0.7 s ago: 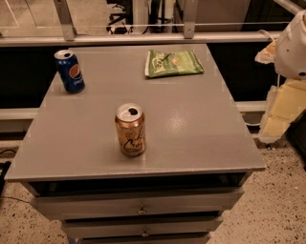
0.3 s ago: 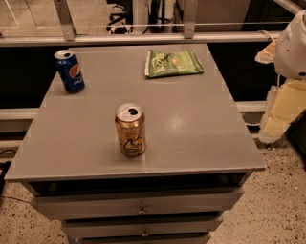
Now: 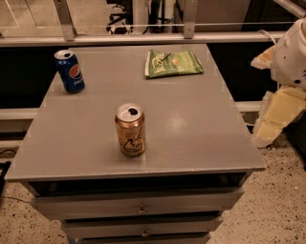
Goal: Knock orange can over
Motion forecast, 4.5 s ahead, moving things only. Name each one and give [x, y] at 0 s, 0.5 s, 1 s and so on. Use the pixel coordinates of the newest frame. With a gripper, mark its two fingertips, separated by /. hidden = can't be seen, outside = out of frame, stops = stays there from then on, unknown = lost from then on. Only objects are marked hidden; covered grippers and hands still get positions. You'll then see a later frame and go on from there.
orange can: [131, 130] [131, 130] [131, 130] [131, 130] [131, 130] [131, 123] [132, 117] [135, 101] [138, 99] [138, 99]
robot gripper: [259, 144]/[252, 64] [220, 148]/[223, 73] [187, 150]/[197, 79] [157, 150]/[174, 84] [128, 151]/[150, 90] [126, 130]/[152, 74] [123, 110]/[153, 58] [132, 100]/[164, 52] [149, 106]/[178, 59] [166, 110]/[192, 59]

